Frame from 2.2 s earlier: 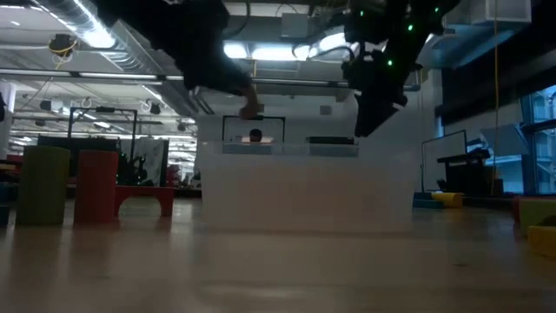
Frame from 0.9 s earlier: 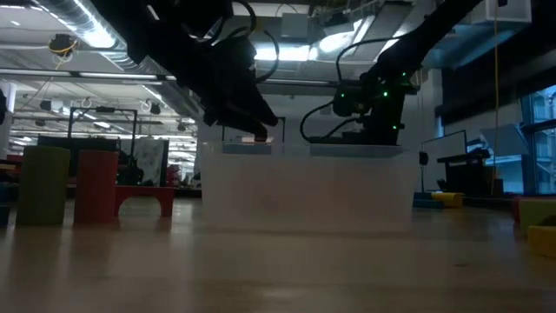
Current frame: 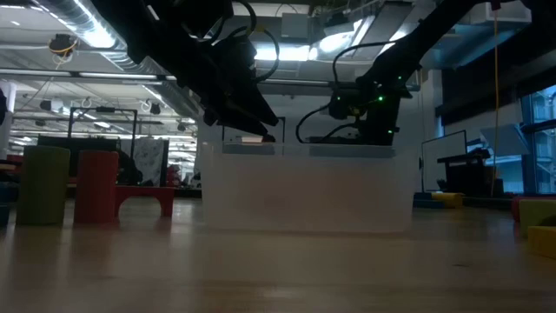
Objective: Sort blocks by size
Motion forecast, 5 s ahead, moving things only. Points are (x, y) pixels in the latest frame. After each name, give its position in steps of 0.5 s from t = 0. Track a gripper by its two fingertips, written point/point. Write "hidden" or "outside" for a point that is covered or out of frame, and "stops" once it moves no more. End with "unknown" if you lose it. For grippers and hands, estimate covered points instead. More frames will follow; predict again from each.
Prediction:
green cylinder: (43, 186) (43, 186) (43, 186) (43, 186) (43, 186) (43, 186) (43, 186) (43, 186) (43, 186) (47, 164) (52, 127)
robot's left gripper: (266, 132)/(276, 124) (266, 132)/(275, 124) (273, 121)/(281, 113) (259, 80)/(266, 71) (234, 83)/(240, 74) (199, 102)/(198, 87) (110, 95)/(98, 59) (43, 119)/(22, 83) (56, 146)/(43, 125) (55, 178)/(38, 167) (58, 199)/(49, 196)
robot's right gripper: (377, 199)/(366, 194) (386, 200)/(375, 196) (391, 199)/(388, 198) (375, 168)/(373, 167) (307, 149)/(306, 148) (303, 160)/(302, 158) (307, 162)/(306, 159) (314, 131)/(313, 129) (330, 123)/(328, 122) (337, 127)/(335, 126) (356, 111)/(353, 111)

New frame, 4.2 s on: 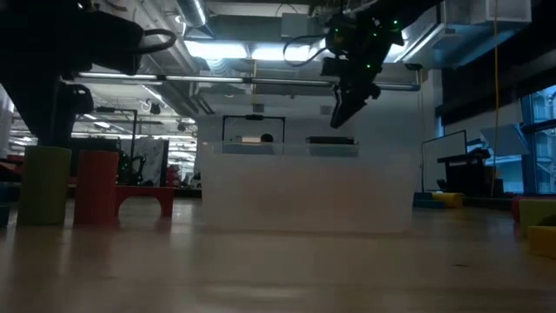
green cylinder: (43, 186) (49, 149) (54, 112) (139, 66) (226, 100) (288, 175) (342, 212) (374, 214) (383, 214) stops
red cylinder: (542, 210) (542, 210) (542, 210) (542, 210) (542, 210) (542, 210) (542, 210) (542, 210) (542, 210) (542, 210) (517, 186)
robot's left gripper: (59, 157)/(44, 138) (61, 191)/(45, 183) (56, 188)/(48, 183) (152, 75)/(149, 56) (258, 104)/(259, 93) (267, 132)/(267, 123) (269, 131)/(268, 124) (269, 131)/(268, 124) (269, 131)/(268, 124) (269, 131)/(268, 124) (268, 116)/(267, 107)
robot's right gripper: (335, 126)/(333, 125) (340, 127)/(338, 127) (370, 93)/(368, 94) (418, 64)/(418, 70) (456, 59)/(459, 67) (489, 91)/(502, 100) (504, 150)/(510, 152) (532, 189)/(536, 188) (535, 190)/(538, 188) (536, 211)/(538, 206) (526, 204)/(527, 201)

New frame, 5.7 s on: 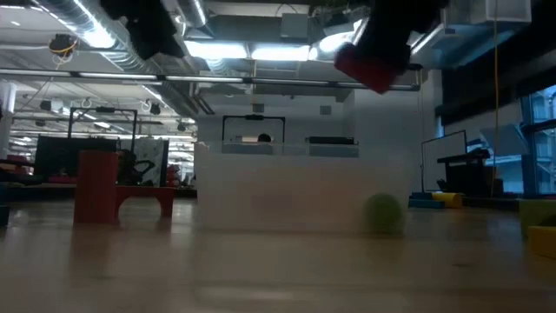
red cylinder: (367, 69) (324, 151) (301, 198) (295, 213) stops
orange cylinder: (96, 187) (96, 187) (96, 187) (96, 187) (96, 187) (96, 187) (99, 186) (163, 150) (227, 115) (251, 163) (256, 191)
robot's left gripper: (182, 56)/(175, 36) (144, 49)/(129, 23) (114, 58)/(102, 28) (112, 112)/(87, 83) (123, 144)/(96, 131) (118, 176)/(88, 174) (112, 179)/(99, 178) (158, 100)/(145, 86) (242, 90)/(237, 77) (252, 91)/(248, 73) (253, 91)/(248, 73)
robot's right gripper: (355, 61)/(353, 76) (326, 104)/(320, 117) (316, 98)/(311, 111) (318, 67)/(310, 82) (328, 52)/(317, 66) (376, 58)/(362, 69) (406, 84)/(397, 84) (416, 142)/(411, 139) (432, 173)/(427, 169) (404, 183)/(401, 181) (391, 183)/(392, 180)

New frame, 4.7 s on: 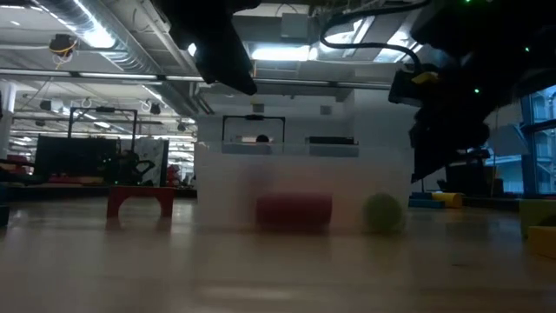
orange arch block: (140, 202) (140, 202) (140, 202) (140, 202) (140, 202) (140, 202) (140, 202) (140, 202) (139, 202) (163, 182) (202, 132)
small dark green block: hidden hidden hidden hidden (356, 137) (326, 141) hidden hidden hidden hidden hidden
robot's left gripper: (252, 91)/(248, 73) (253, 91)/(248, 73) (253, 91)/(248, 73) (247, 84)/(245, 67) (201, 90)/(197, 75) (159, 109)/(158, 96) (136, 153)/(133, 145) (147, 182)/(144, 178) (147, 198)/(144, 195) (153, 196)/(152, 194) (203, 132)/(204, 125)
robot's right gripper: (396, 185)/(396, 182) (387, 187)/(388, 183) (385, 208)/(387, 203) (399, 188)/(397, 182) (355, 126)/(355, 118) (323, 147)/(325, 144) (324, 159)/(328, 155) (333, 121)/(337, 119) (356, 92)/(358, 93) (391, 94)/(394, 91) (416, 131)/(423, 126)

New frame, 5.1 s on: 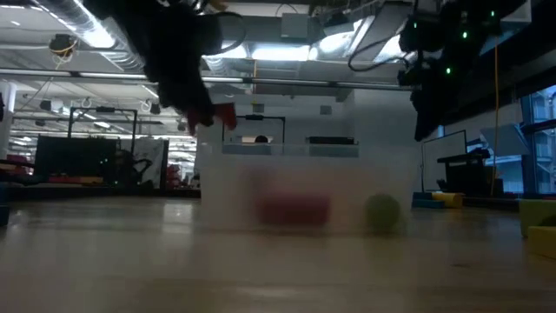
green cylinder: (383, 214) (380, 214) (376, 213) (366, 213) (357, 212) (357, 212) (367, 213) (357, 212) (362, 213) stops
robot's left gripper: (211, 123)/(212, 117) (271, 115)/(274, 109) (282, 141)/(287, 137) (281, 144)/(288, 138) (281, 144)/(288, 139) (273, 116)/(278, 107) (224, 103)/(224, 94) (146, 105)/(142, 91) (17, 112)/(32, 105) outside outside
robot's right gripper: (416, 138)/(423, 135) (415, 168)/(425, 165) (426, 180)/(437, 176) (424, 195)/(438, 190) (426, 208)/(439, 205) (424, 203)/(430, 202) (354, 145)/(360, 148) (320, 144)/(325, 148) (305, 150)/(311, 154) stops

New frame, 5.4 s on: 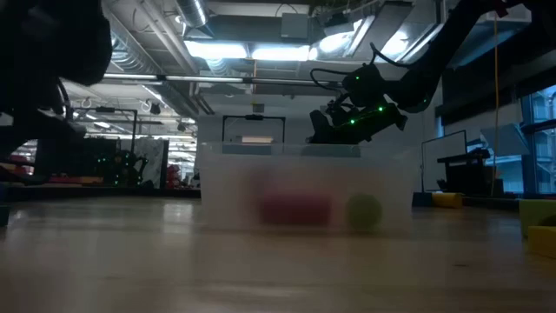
blue cylinder: (3, 193) (3, 193) (3, 193) (4, 194) (54, 175) (151, 139) (217, 128) (254, 155) (248, 206) stops
robot's left gripper: outside outside outside outside (41, 191)/(62, 195) (175, 119)/(188, 112) (235, 121)/(242, 113) (229, 137)/(236, 126) (235, 139)/(241, 130) stops
robot's right gripper: (303, 152)/(312, 158) (303, 152)/(312, 158) (303, 152)/(312, 158) (303, 152)/(312, 157) (303, 145)/(311, 150) (320, 123)/(326, 126) (371, 124)/(380, 122) (406, 147)/(415, 145) (409, 177)/(419, 175) (416, 193)/(425, 189) (416, 195)/(425, 192)

